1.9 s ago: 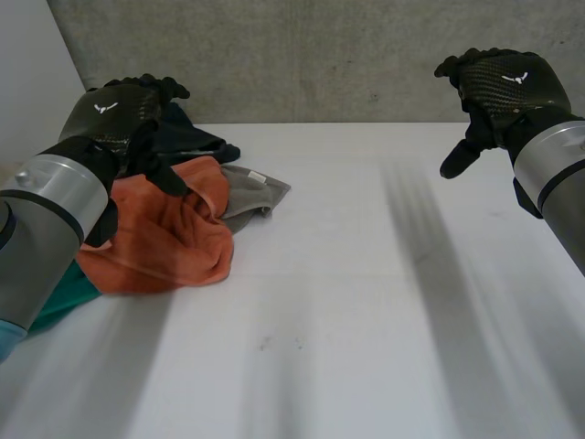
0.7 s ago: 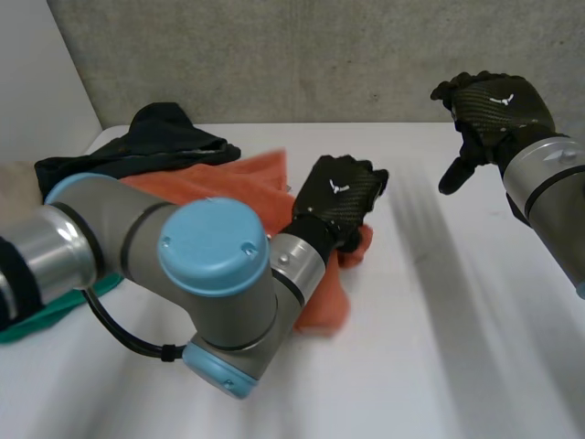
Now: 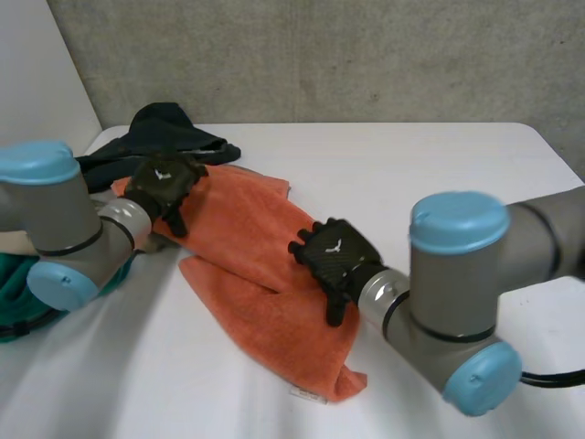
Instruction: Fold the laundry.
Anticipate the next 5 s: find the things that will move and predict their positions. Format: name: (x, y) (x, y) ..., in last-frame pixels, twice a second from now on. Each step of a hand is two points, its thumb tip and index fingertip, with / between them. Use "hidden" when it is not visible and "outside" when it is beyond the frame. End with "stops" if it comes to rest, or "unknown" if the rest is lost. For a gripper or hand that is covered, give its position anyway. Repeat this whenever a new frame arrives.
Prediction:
orange towel: (261, 274) (288, 267) (345, 269) (378, 272) (376, 275) (375, 277) (375, 277) (375, 277) (375, 277) (369, 247) (362, 209)
gray towel: (206, 203) (206, 203) (206, 203) (205, 202) (167, 177) (111, 155) (81, 174) (51, 173) (63, 172) stops
left robot hand: (181, 233)/(205, 173) (226, 215)/(246, 169) (223, 199)/(246, 140) (225, 200)/(246, 148) (156, 156)/(165, 130) (110, 126)/(121, 89) (159, 203)/(179, 157) (143, 214)/(152, 171) (271, 273)/(292, 193) (287, 254)/(305, 181) (275, 214)/(287, 160)
right robot hand: (334, 322)/(292, 248) (370, 276)/(343, 229) (439, 251)/(412, 203) (477, 241)/(452, 193) (470, 252)/(444, 204) (464, 258)/(437, 209) (462, 260)/(436, 211) (461, 261)/(435, 213) (461, 257)/(433, 208) (464, 199)/(437, 153) (467, 128)/(441, 87)

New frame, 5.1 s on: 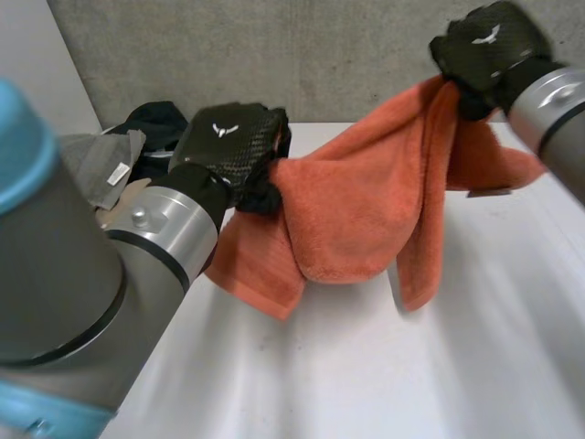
orange towel: (361, 201) (315, 238) (306, 229) (302, 221) (298, 214) (303, 238) (297, 238) (295, 233) (301, 237) (311, 248) (306, 217)
left robot hand: (272, 206)/(283, 155) (249, 219)/(253, 181) (239, 194)/(242, 155) (229, 182)/(232, 143) (217, 170)/(220, 129) (215, 190)/(219, 153) (209, 179)/(213, 142) (206, 179)/(211, 144) (202, 192)/(208, 158) (198, 213)/(204, 181) (192, 176)/(198, 150)
right robot hand: (468, 113)/(442, 73) (428, 220)/(406, 141) (401, 306)/(388, 249) (441, 244)/(426, 199) (479, 187)/(463, 148) (458, 241)/(438, 190) (437, 298)/(408, 240) (439, 284)/(412, 231) (454, 273)/(430, 228) (477, 264)/(458, 231) (495, 257)/(480, 233)

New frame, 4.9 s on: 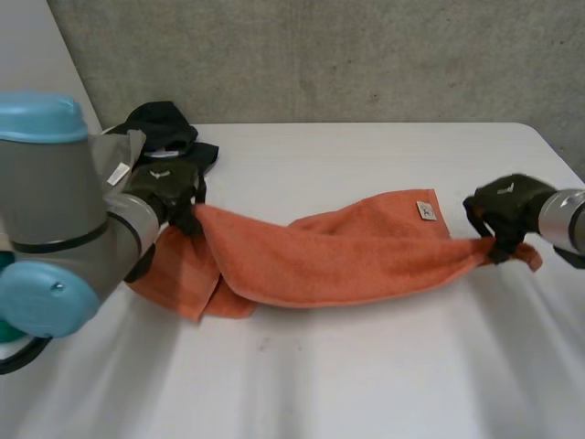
orange towel: (320, 256) (260, 107) (233, 138) (240, 148) (298, 226) (332, 278) (334, 275) (336, 271) (333, 250) (302, 139) (297, 154)
left robot hand: (195, 230)/(200, 199) (185, 19)/(194, 1) (198, 32)/(202, 3) (202, 51)/(208, 7) (219, 169)/(235, 112) (204, 271)/(221, 204) (191, 293)/(203, 228) (192, 267)/(203, 224) (182, 222)/(192, 194) (156, 88)/(165, 71) (166, 113)/(174, 92)
right robot hand: (495, 257)/(480, 233) outside (328, 219)/(317, 151) (363, 182)/(349, 136) (406, 237)/(378, 189) (461, 273)/(425, 213) (480, 275)/(453, 230) (477, 275)/(455, 242) (497, 234)/(474, 202) (529, 98)/(514, 71) (499, 153)/(480, 119)

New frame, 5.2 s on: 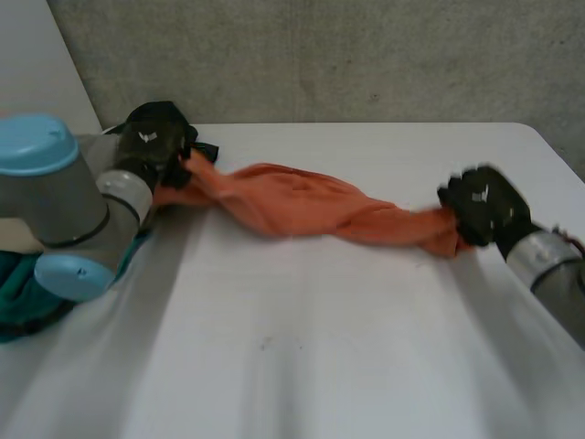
orange towel: (306, 209) (289, 202) (287, 184) (308, 171) (326, 164) (335, 186) (345, 208) (351, 226) (347, 223) (350, 237) (357, 259)
left robot hand: (183, 181)/(189, 154) (185, 126)/(188, 98) (182, 81)/(184, 50) (180, 76)/(182, 45) (179, 79)/(181, 49) (176, 119)/(179, 91) (173, 158)/(177, 132) (168, 187)/(172, 162) (156, 179)/(159, 153) (161, 224)/(167, 198) (175, 272)/(186, 245)
right robot hand: (471, 240)/(444, 198) (479, 243)/(446, 182) (481, 192)/(454, 134) (498, 145)/(476, 98) (511, 120)/(493, 82) (504, 183)/(488, 147) (497, 245)/(483, 213) (492, 298)/(477, 267) (493, 311)/(471, 273) (526, 304)/(501, 275) (555, 283)/(527, 258)

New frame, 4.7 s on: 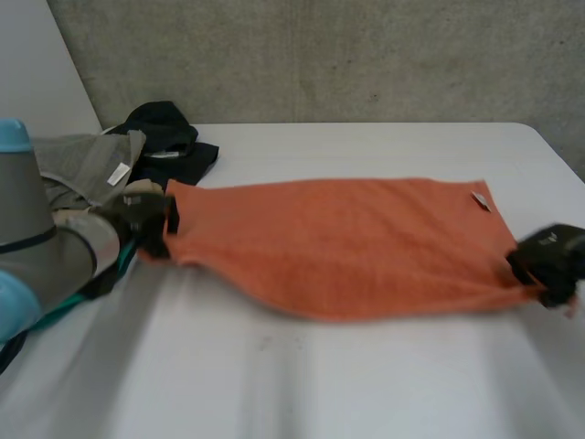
orange towel: (352, 247) (361, 267) (353, 251) (352, 246) (352, 244) (352, 242) (399, 250) (346, 250) (330, 250) (335, 252) (338, 260)
left robot hand: (165, 255)/(174, 229) (182, 284)/(195, 256) (199, 248)/(211, 187) (195, 227)/(207, 176) (191, 224)/(204, 177) (195, 239)/(210, 177) (183, 228)/(198, 153) (175, 236)/(187, 155) (213, 257)/(231, 190) (246, 272)/(270, 214) (228, 247)/(248, 174)
right robot hand: (547, 301)/(519, 277) (560, 271)/(533, 245) (512, 226)/(484, 178) (497, 227)/(471, 168) (503, 251)/(478, 187) (526, 283)/(504, 233) outside (270, 267)/(234, 238) (343, 274)/(318, 245) (417, 269)/(400, 237) (386, 238)/(358, 182)

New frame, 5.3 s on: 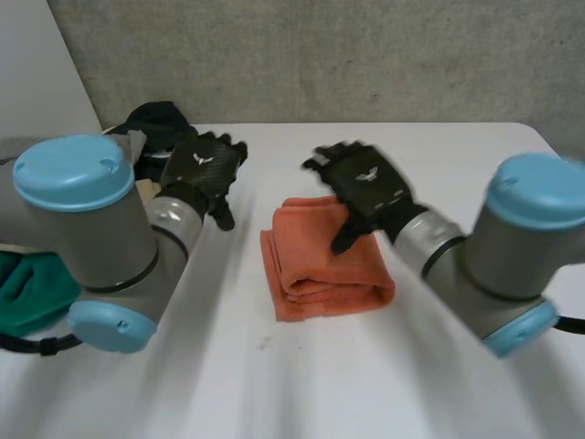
orange towel: (324, 259) (324, 259) (323, 259) (316, 256) (307, 252) (353, 215) (354, 215) (354, 215) (382, 208) (476, 198) (551, 198)
left robot hand: (227, 227)/(244, 150) (304, 277)/(318, 212) (284, 253)/(310, 176) (284, 242)/(319, 160) (296, 241)/(340, 156) (291, 232)/(333, 149) (289, 238)/(330, 156) (288, 249)/(330, 168) (286, 250)/(327, 170) stops
right robot hand: (337, 249)/(305, 165) (380, 265)/(359, 196) (378, 267)/(359, 195) (364, 269)/(350, 206) (343, 273)/(335, 226) (443, 193)/(435, 152) (445, 207)/(427, 148) (407, 223)/(379, 169) (441, 206)/(425, 166) (490, 180)/(486, 151) outside

